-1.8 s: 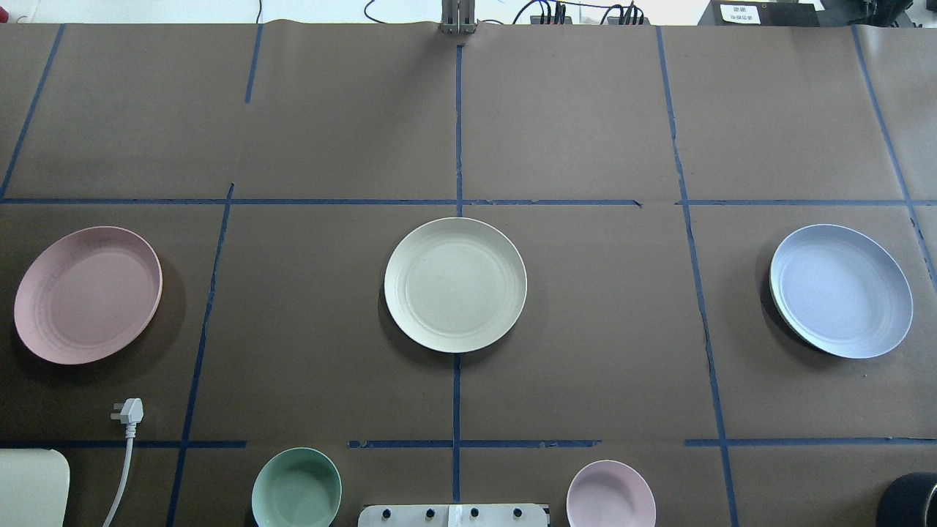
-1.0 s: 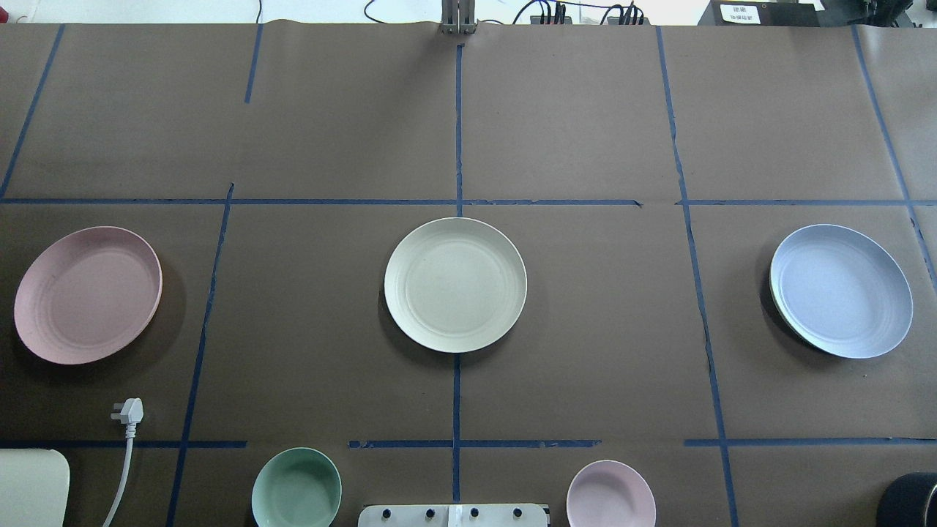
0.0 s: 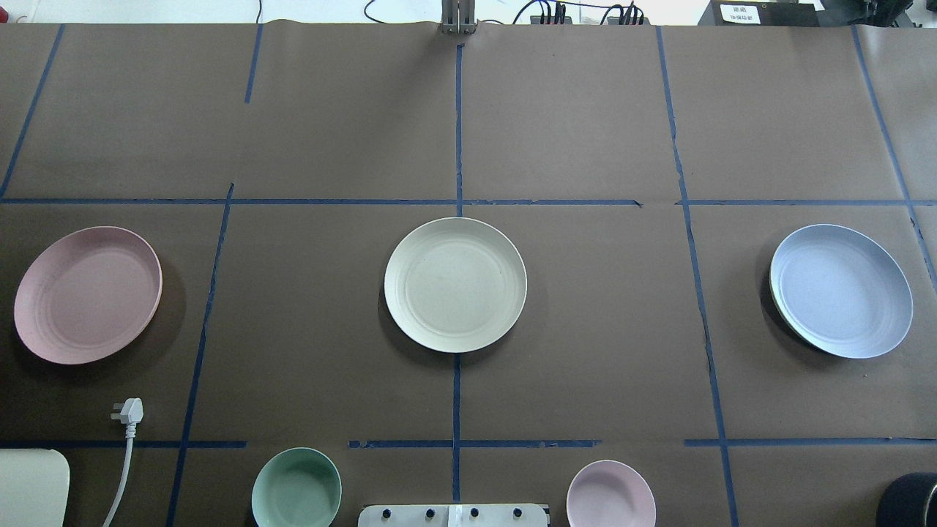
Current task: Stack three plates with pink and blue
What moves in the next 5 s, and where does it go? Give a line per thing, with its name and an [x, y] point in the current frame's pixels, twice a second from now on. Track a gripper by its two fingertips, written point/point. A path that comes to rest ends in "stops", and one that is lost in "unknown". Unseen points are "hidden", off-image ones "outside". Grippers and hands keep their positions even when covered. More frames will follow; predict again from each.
pink plate: [88, 294] [88, 294] [88, 294] [88, 294] [88, 294] [88, 294] [77, 278] [101, 217] [161, 193] [337, 226] [407, 246]
robot's left gripper: outside outside outside/[3, 281] outside/[28, 301] outside/[28, 307] [6, 315]/[12, 314] outside outside/[1, 244] [106, 224]/[108, 223] [275, 265]/[277, 264] [365, 305]/[367, 304]
robot's right gripper: outside outside outside outside outside outside outside outside outside outside [911, 234]/outside

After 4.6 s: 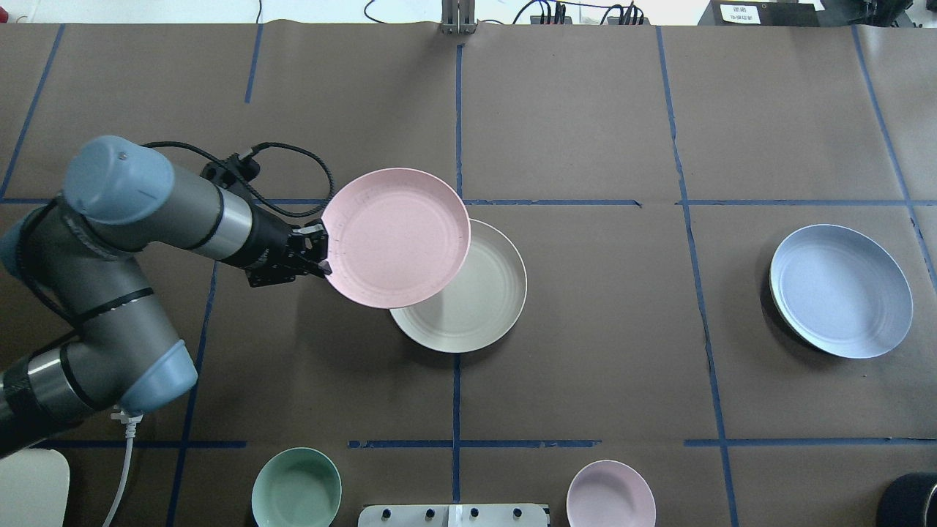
pink plate: [394, 237] [413, 249] [432, 261] [451, 273] [453, 278] stops
blue plate: [842, 290] [842, 290] [842, 290] [842, 290] [842, 290] [842, 290] [842, 290] [842, 290] [841, 289] [840, 287] [817, 271]
robot's left gripper: [313, 275]/[315, 273] [376, 318]/[378, 317] [383, 322]/[385, 321] [378, 312]/[380, 310] [365, 308]/[388, 294] [315, 282]/[363, 248] [270, 270]/[320, 236] [251, 268]/[302, 234] [237, 268]/[288, 234] [196, 269]/[251, 242] [85, 254]/[146, 241]
robot's right gripper: outside [907, 238]/outside [904, 241]/outside [904, 242]/outside [905, 243]/outside [898, 254]/outside [877, 277]/[921, 282] [874, 288]/[916, 293] [886, 293]/[898, 295] [888, 290]/[892, 290] [875, 269]/[877, 269]

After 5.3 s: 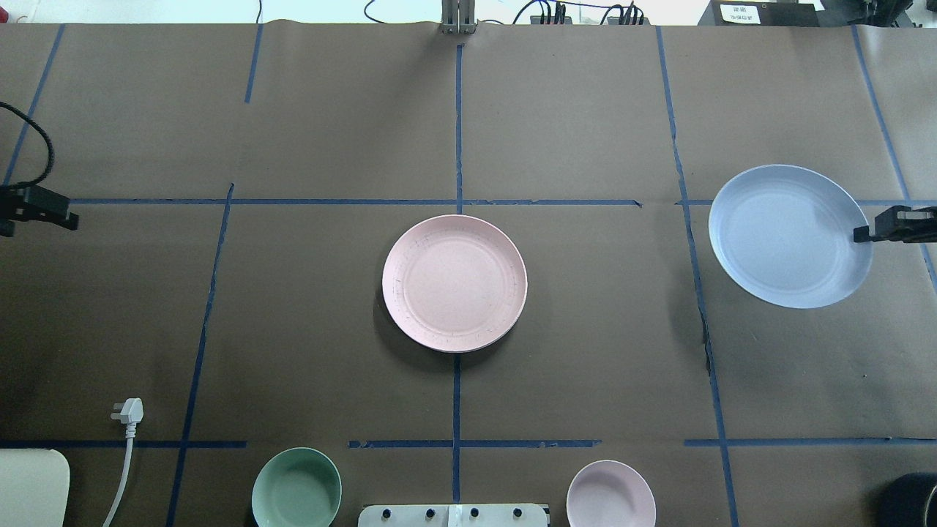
blue plate: [791, 236] [719, 181] [630, 202] [538, 235] [451, 265] [452, 273] [455, 281] stops
robot's left gripper: [4, 236]/[66, 229] outside outside outside outside outside outside outside outside outside outside
robot's right gripper: [851, 241]/[853, 242] [785, 191]/[787, 192] [678, 196]/[681, 197] [559, 247]/[561, 248] [517, 271]/[519, 272] [510, 272]/[527, 276] [522, 248]/[576, 259] [651, 198]/[710, 193] [827, 184]/[883, 170] outside outside

